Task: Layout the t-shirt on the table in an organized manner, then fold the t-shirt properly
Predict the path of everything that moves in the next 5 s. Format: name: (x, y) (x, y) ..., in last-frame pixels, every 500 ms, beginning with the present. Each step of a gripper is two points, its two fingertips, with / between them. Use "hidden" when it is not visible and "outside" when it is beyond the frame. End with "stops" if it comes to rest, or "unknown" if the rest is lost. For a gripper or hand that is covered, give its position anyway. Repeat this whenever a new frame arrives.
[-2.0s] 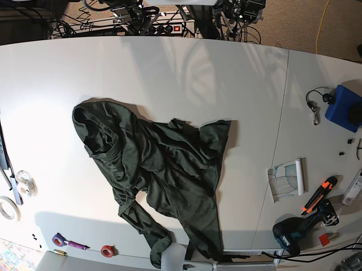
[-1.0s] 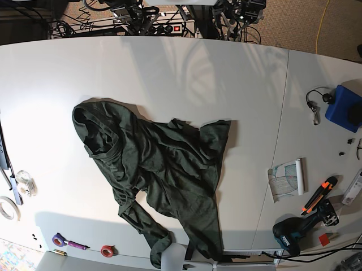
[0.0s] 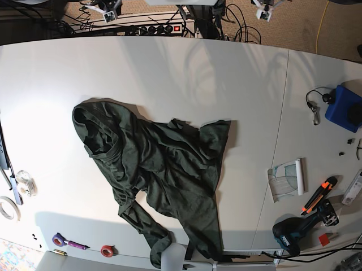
robot's left gripper: (254, 5)/(254, 5) (258, 4)/(258, 4) (249, 25)/(249, 25) (265, 64)/(264, 64) (276, 83)/(276, 83) (275, 105)/(275, 105) (280, 109)/(267, 103) stops
robot's right gripper: (119, 9)/(119, 9) (107, 10)/(107, 10) (78, 38)/(78, 38) (77, 49)/(77, 49) (76, 75)/(76, 75) (98, 95)/(82, 98) (132, 115)/(112, 118) (116, 127)/(98, 124) (118, 120)/(100, 117) (123, 124)/(106, 121) (118, 142)/(117, 142)

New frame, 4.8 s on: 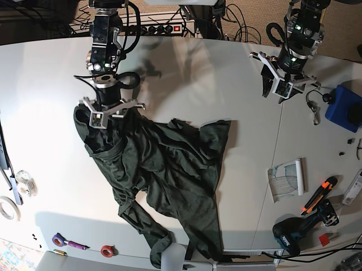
dark green long-sleeved t-shirt: (157, 168) (157, 168) (157, 168) (158, 168) (158, 168) (157, 168) (147, 162) (134, 154) (130, 152) stops
black rectangular bar: (192, 246) (192, 246) (192, 246) (192, 246) (192, 246) (192, 246) (187, 239) (180, 231) (176, 229) stops
robot's left gripper: (280, 105)/(266, 100) (276, 115)/(262, 109) (272, 116)/(259, 110) (272, 116)/(259, 110) (272, 116)/(259, 110) (273, 117)/(260, 111) (274, 119)/(261, 113) (259, 126)/(246, 119) (235, 176)/(224, 174) (201, 196)/(189, 195) (175, 192)/(164, 189)
robot's right gripper: (123, 132)/(115, 131) (108, 138)/(107, 138) (117, 126)/(99, 125) (133, 122)/(116, 123) (132, 126)/(118, 127) (113, 137)/(111, 137) (55, 125)/(53, 125) (20, 115)/(18, 115) (23, 113)/(21, 113) (26, 111)/(24, 111) (26, 111)/(24, 111)

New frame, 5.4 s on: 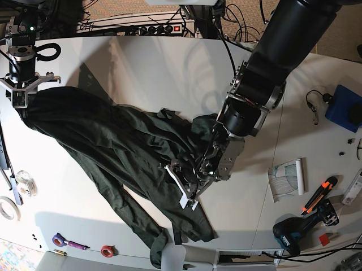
dark green long-sleeved t-shirt: (130, 152) (125, 148) stops
black rectangular bar: (176, 229) (174, 222) (173, 218) stops
robot's left gripper: (178, 186)/(167, 183) (149, 188)/(148, 188) (157, 204)/(156, 204) (226, 197)/(212, 193) (218, 189)/(204, 186) (210, 189)/(196, 186) (201, 189)/(201, 189) (208, 201)/(194, 197) (202, 192)/(189, 188) (196, 187)/(195, 187) (208, 219)/(207, 218)

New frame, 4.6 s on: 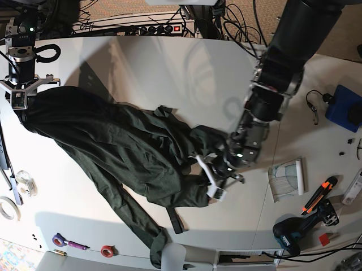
dark green long-sleeved t-shirt: (123, 146) (125, 148) (130, 148) (137, 142) (139, 132) (140, 127) (141, 124) (144, 121) stops
robot's left gripper: (200, 187)/(199, 187) (208, 224)/(207, 223) (219, 231)/(217, 230) (279, 182)/(278, 181) (301, 125)/(300, 124) (295, 99)/(294, 98) (297, 85)/(296, 85) (305, 87)/(292, 81) (313, 126)/(298, 121) (243, 134)/(231, 129) (223, 148)/(212, 143)
robot's right gripper: (25, 115)/(24, 115) (25, 115)/(24, 115) (25, 115)/(24, 115) (25, 115)/(24, 115) (31, 114)/(29, 114) (28, 106)/(27, 107) (30, 95)/(29, 96) (29, 95)/(27, 96) (30, 98)/(28, 99) stops

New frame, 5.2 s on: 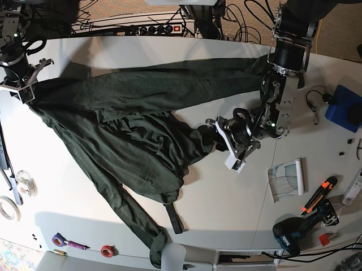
dark green long-sleeved t-shirt: (146, 120) (146, 120) (146, 120) (146, 120) (152, 124) (157, 128) (157, 129) (161, 124) (163, 123) stops
robot's left gripper: (217, 151)/(206, 146) (208, 142)/(199, 135) (214, 151)/(202, 144) (209, 149)/(197, 143) (229, 171)/(228, 170) (259, 215)/(259, 215) (239, 223)/(238, 222) (254, 124)/(254, 123) (277, 126)/(265, 113) (272, 179)/(258, 168) (259, 162)/(246, 156)

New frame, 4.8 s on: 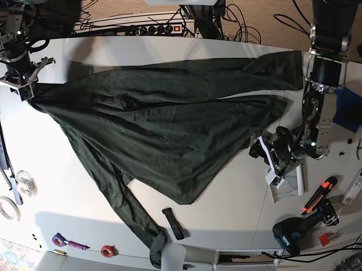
dark green long-sleeved t-shirt: (165, 124) (165, 124) (165, 124) (165, 124) (165, 124) (169, 128) (167, 135) (166, 134) (166, 133) (169, 133) (171, 129)
robot's left gripper: (265, 166)/(252, 159) (258, 161)/(245, 155) (255, 154)/(242, 148) (249, 150)/(241, 146) (238, 147)/(237, 147) (244, 189)/(243, 189) (269, 222)/(268, 222) (284, 211)/(263, 206) (263, 180)/(263, 179) (256, 152)/(256, 152) (264, 109)/(264, 108)

